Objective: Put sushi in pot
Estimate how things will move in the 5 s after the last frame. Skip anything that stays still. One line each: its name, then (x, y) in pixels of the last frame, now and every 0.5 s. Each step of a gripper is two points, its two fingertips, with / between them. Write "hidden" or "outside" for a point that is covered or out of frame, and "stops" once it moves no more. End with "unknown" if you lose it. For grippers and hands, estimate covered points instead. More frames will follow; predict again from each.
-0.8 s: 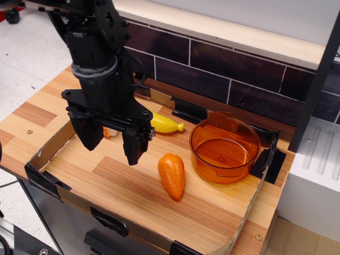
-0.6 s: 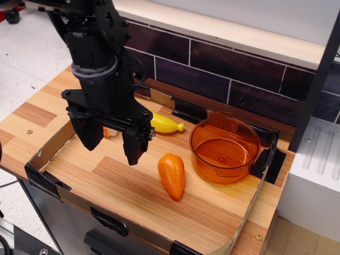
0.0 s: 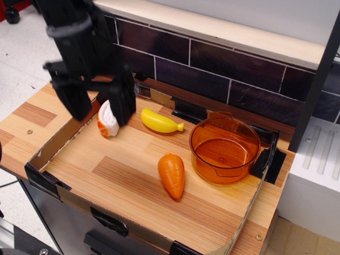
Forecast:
white and orange toy sushi: (111, 117) (111, 117) (111, 117) (111, 117) (112, 119) (114, 117) (129, 109) (167, 123) (204, 137) (217, 146) (212, 148)
transparent orange pot: (225, 149) (225, 149) (225, 149) (225, 149) (225, 149) (225, 149) (225, 149) (225, 149) (225, 149) (224, 149) (218, 148)
black robot gripper: (80, 118)/(123, 125) (89, 109)/(129, 112) (93, 110)/(131, 114) (93, 116)/(130, 121) (96, 122)/(128, 126) (99, 122)/(127, 126) (114, 114)/(145, 119) (150, 128)/(182, 133) (186, 142)/(219, 148) (200, 149)/(235, 156) (195, 148)/(237, 156)

